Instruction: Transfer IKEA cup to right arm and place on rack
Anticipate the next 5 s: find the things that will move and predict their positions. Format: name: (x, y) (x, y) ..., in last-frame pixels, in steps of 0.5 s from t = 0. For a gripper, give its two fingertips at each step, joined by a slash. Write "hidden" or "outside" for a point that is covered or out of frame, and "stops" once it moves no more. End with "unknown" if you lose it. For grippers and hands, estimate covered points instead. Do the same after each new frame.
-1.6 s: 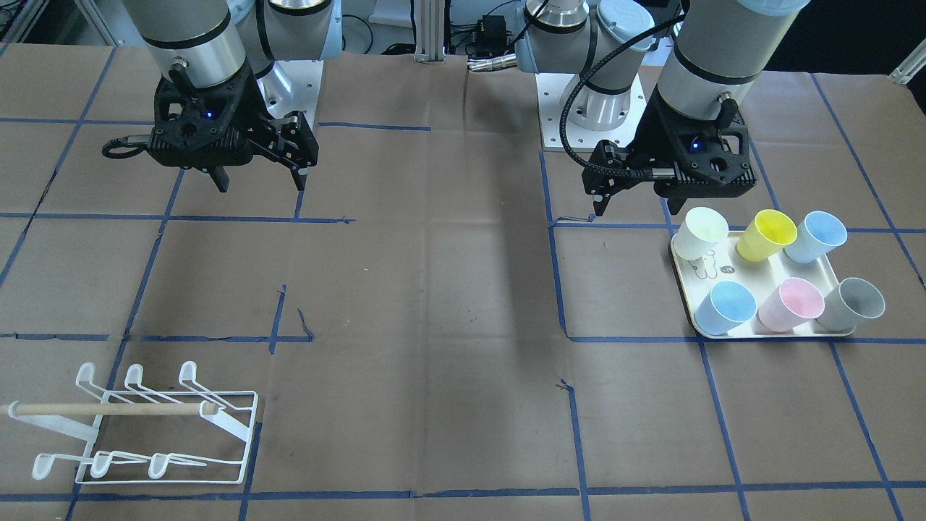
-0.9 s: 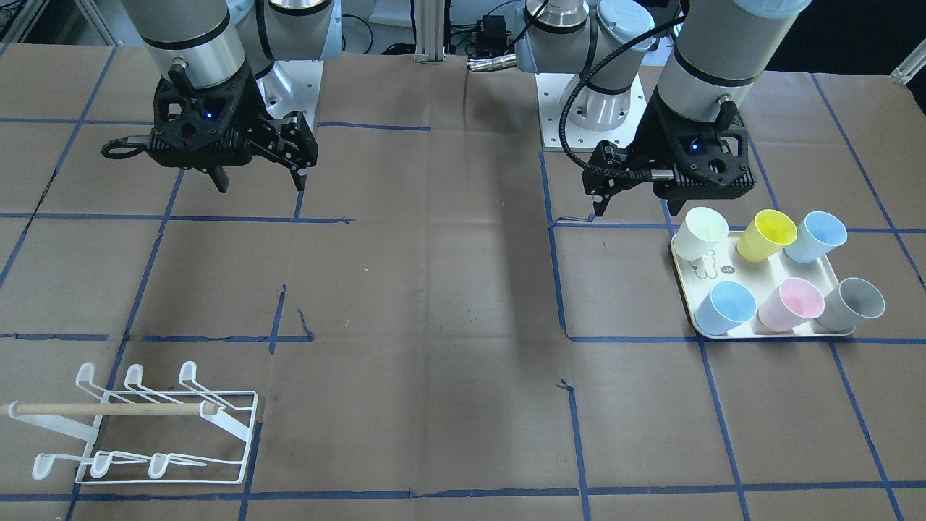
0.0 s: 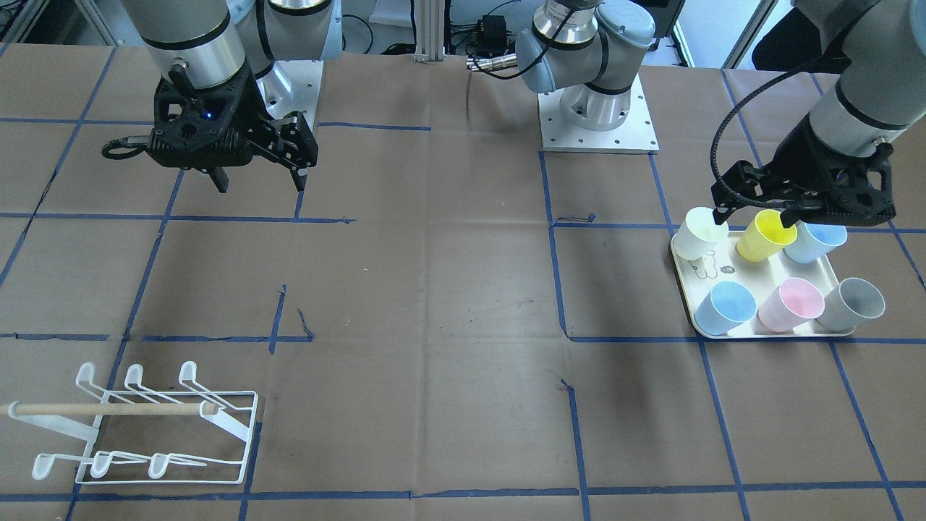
light blue cup: (725, 307) (725, 307) (725, 307) (725, 307) (725, 307) (727, 308) (730, 309) (747, 308) (756, 305) (677, 306) (599, 306)
robot's left gripper: (776, 222)/(714, 220) (794, 239)/(736, 238) (767, 269)/(714, 270) (738, 283)/(689, 286) (733, 294)/(685, 295) (725, 297)/(691, 298) (714, 300)/(711, 300) (728, 298)/(727, 298) (764, 289)/(762, 289) (714, 287)/(712, 286) (604, 265)/(602, 264)
robot's right gripper: (299, 185)/(230, 187) (299, 186)/(230, 187) (299, 186)/(230, 187) (302, 188)/(233, 190) (317, 222)/(249, 228) (361, 238)/(299, 256) (377, 239)/(325, 256) (373, 236)/(338, 247) (372, 209)/(352, 230) (373, 194)/(364, 228) (365, 193)/(364, 228)

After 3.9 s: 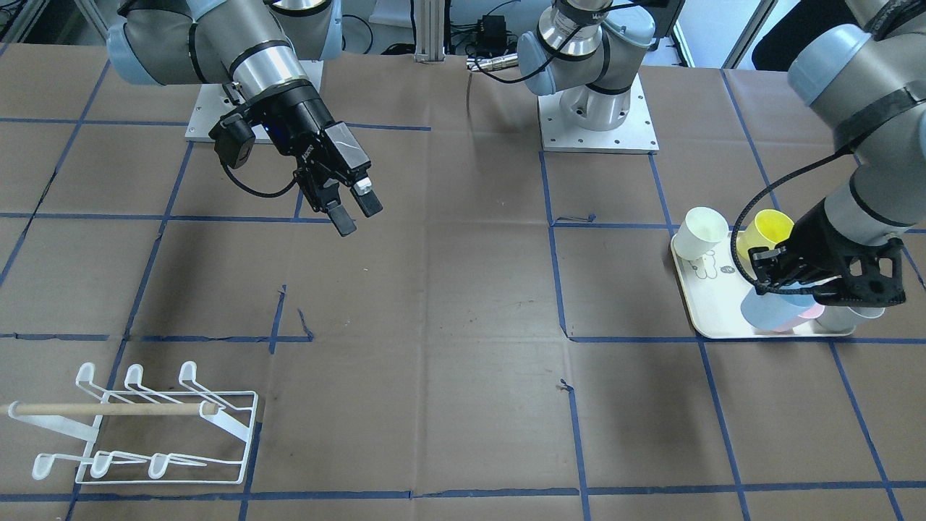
light blue cup: (774, 305) (696, 306) (617, 306) (539, 307) (497, 289) (454, 272) (423, 259) (415, 255) stops
robot's left gripper: (758, 290)/(756, 290) (737, 289)/(735, 289) (625, 267)/(623, 266) (533, 269)/(532, 267) (470, 253)/(469, 251) (431, 237)/(430, 235) (420, 230)/(419, 228) (415, 226)/(414, 224) stops
robot's right gripper: (373, 216)/(350, 233) (373, 197)/(362, 229) (368, 191)/(365, 228) (353, 201)/(361, 231) (338, 216)/(352, 236) (335, 215)/(351, 236) (345, 227)/(358, 241) (366, 234)/(375, 246) (381, 246)/(388, 256) (397, 257)/(400, 265) (402, 258)/(405, 265)

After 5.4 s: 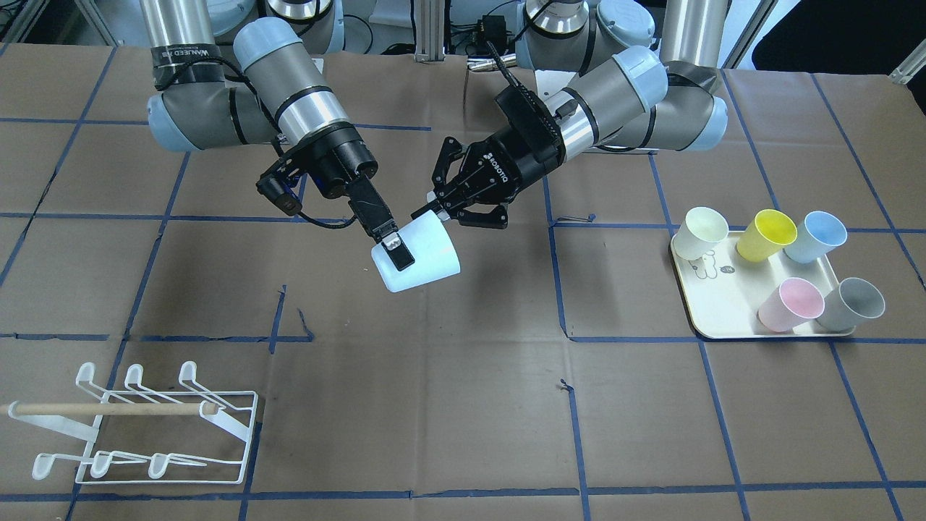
light blue cup: (415, 255) (416, 254) (416, 254) (407, 261) (375, 286) (295, 328) (205, 374) (134, 424) (102, 466) (119, 473) (141, 476)
robot's left gripper: (414, 224)/(413, 222) (416, 225)/(414, 223) (441, 245)/(410, 201) (514, 272)/(464, 218) (588, 312)/(527, 268) (663, 360)/(592, 339) (651, 296)/(583, 289) (663, 217)/(597, 217) (702, 204)/(637, 204) (762, 193)/(702, 194) (773, 189)/(720, 191)
robot's right gripper: (406, 264)/(408, 269) (407, 264)/(409, 269) (408, 265)/(409, 270) (406, 269)/(408, 273) (371, 293)/(374, 299) (280, 332)/(271, 342) (202, 372)/(164, 380) (144, 427)/(86, 431) (115, 479)/(57, 480) (135, 486)/(79, 487) (159, 479)/(105, 481)

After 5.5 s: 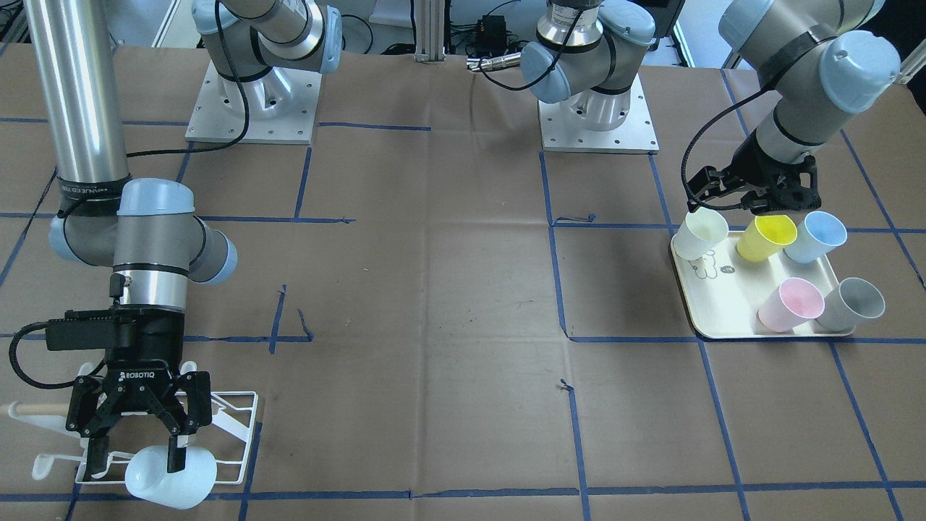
white cup: (700, 233) (700, 234) (699, 235) (699, 236) (720, 242) (734, 268) (741, 312) (748, 357) (673, 358) (581, 349) (533, 328)
robot's left gripper: (738, 207)/(690, 209) (711, 225)/(666, 227) (707, 227)/(662, 228) (701, 226)/(674, 227) (697, 228)/(696, 229) (764, 233)/(762, 233) (831, 272)/(830, 272) (743, 327)/(742, 327) (637, 308)/(635, 306) (557, 303)/(555, 301) (483, 277)/(482, 275)
robot's right gripper: (171, 470)/(97, 472) (167, 456)/(90, 461) (204, 374)/(130, 393) (248, 250)/(205, 290) (266, 224)/(264, 263) (270, 223)/(280, 259) (270, 224)/(280, 259) (270, 225)/(281, 260) (271, 225)/(281, 260) (272, 228)/(281, 261) (305, 240)/(314, 264)

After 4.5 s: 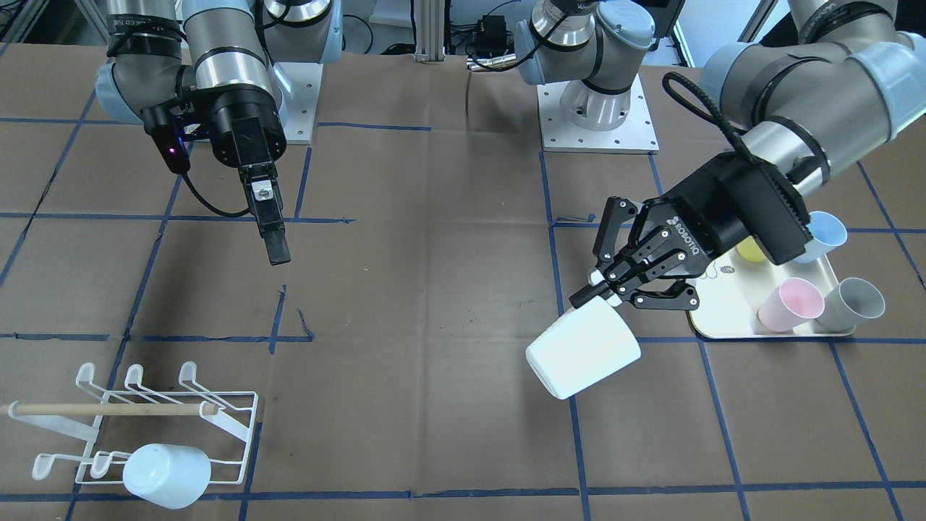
white cup: (583, 350) (535, 328) (487, 307) (440, 285) stops
robot's left gripper: (559, 304)/(558, 302) (485, 277)/(484, 275) (457, 277)/(456, 275) (438, 254)/(437, 252) (439, 246)/(438, 244) (439, 247)/(438, 245) (442, 252)/(441, 250) (442, 252)/(441, 251) (442, 253)/(441, 251) (445, 256)/(439, 247) (487, 295)/(444, 243)
robot's right gripper: (272, 227)/(281, 261) (303, 239)/(312, 264) (348, 239)/(358, 254) (389, 237)/(391, 251) (401, 257)/(400, 268) (423, 269)/(418, 277) (430, 274)/(425, 281) (433, 283)/(427, 288) (440, 290)/(434, 293) stops

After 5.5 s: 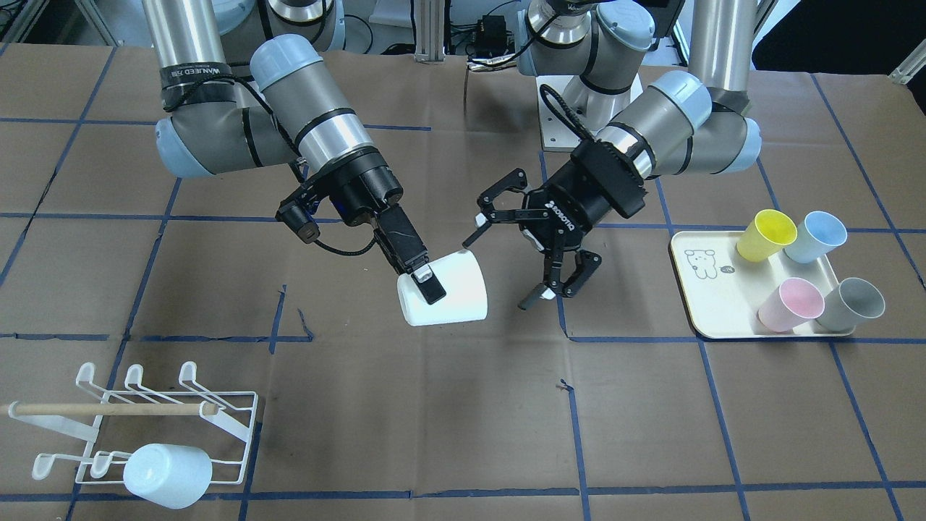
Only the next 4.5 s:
white cup: (443, 289) (343, 340) (242, 388) (142, 425) (41, 462) (27, 467) (31, 465) (40, 466) (52, 468) (64, 470)
robot's left gripper: (540, 311)/(488, 255) (642, 340)/(584, 293) (715, 400)/(647, 380) (687, 330)/(617, 329) (680, 231)/(613, 234) (679, 212)/(614, 217) (677, 212)/(611, 217) stops
robot's right gripper: (424, 306)/(421, 309) (316, 361)/(313, 364) (210, 395)/(186, 399) (82, 432)/(37, 431) (23, 469)/outside outside (31, 476)/outside (47, 469)/outside (32, 466)/outside (21, 443)/outside

